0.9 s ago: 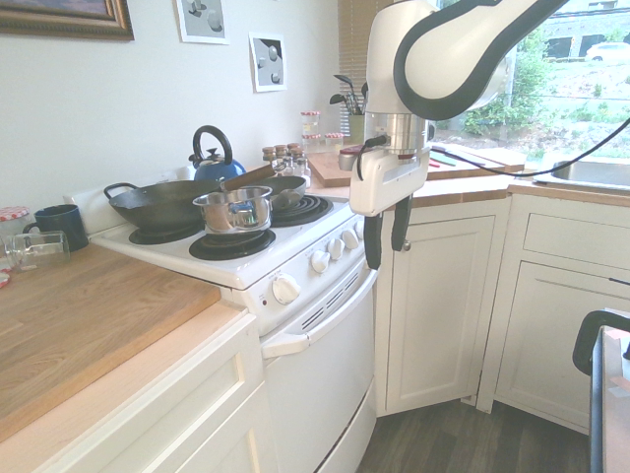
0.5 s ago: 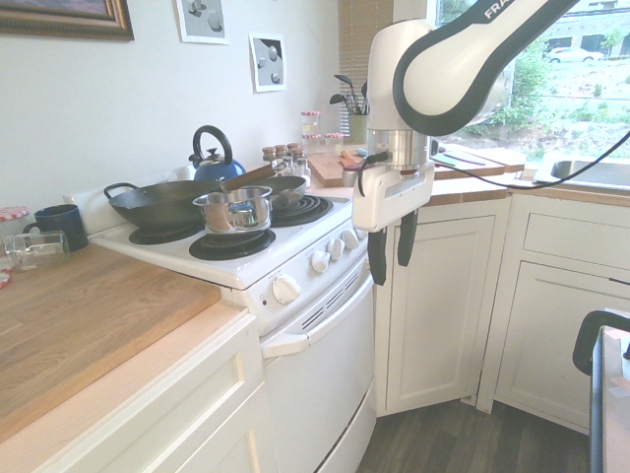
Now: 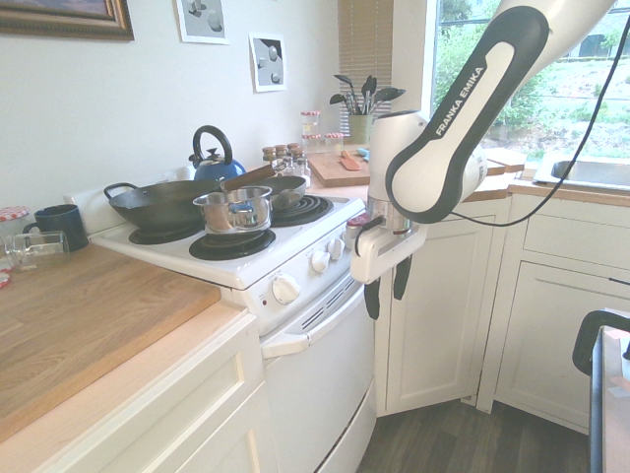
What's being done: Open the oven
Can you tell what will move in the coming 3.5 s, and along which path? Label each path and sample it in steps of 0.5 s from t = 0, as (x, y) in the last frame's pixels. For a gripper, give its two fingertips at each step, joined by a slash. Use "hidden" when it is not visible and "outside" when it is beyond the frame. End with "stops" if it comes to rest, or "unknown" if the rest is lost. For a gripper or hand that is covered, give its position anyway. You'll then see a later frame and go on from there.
white oven door: (323, 369) (323, 369) (323, 369) (323, 369) (323, 369) (326, 370) (343, 379) (360, 388)
robot gripper: (375, 319)/(398, 300) (351, 315)/(372, 295) (329, 311)/(349, 293) (326, 314)/(346, 297) (325, 323)/(346, 305) (333, 332)/(353, 314) (372, 347)/(390, 329) (411, 363)/(426, 344)

